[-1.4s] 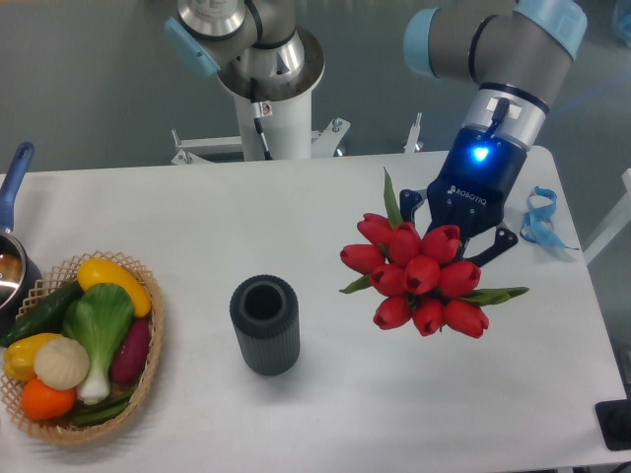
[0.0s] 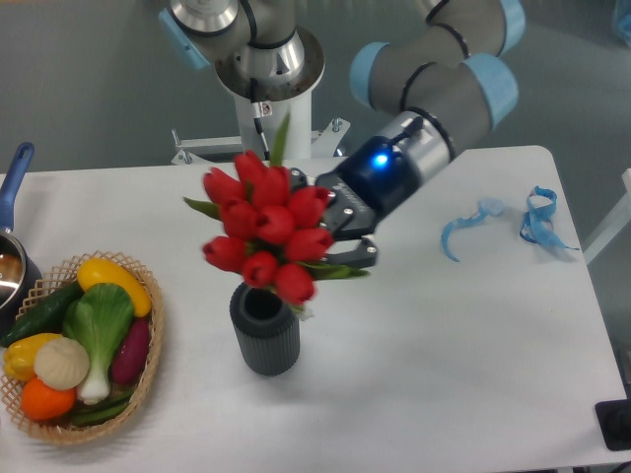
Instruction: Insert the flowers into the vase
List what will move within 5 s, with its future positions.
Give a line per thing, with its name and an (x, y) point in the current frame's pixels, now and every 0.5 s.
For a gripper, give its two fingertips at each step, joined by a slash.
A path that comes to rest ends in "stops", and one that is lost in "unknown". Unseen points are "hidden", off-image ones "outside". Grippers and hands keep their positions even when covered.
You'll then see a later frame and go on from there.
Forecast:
red tulip bouquet: (268, 227) (202, 203) (212, 217) (227, 241) (239, 263) (249, 276) (260, 286) (271, 297) stops
gripper: (287, 280)/(272, 264) (210, 256)/(198, 240) (223, 265)/(210, 249) (227, 284)/(216, 269) (243, 298)/(231, 283) (254, 309)/(243, 294) (260, 313)/(244, 293) (290, 328)/(250, 280) (318, 311)/(275, 270) (466, 265)/(408, 241) unknown

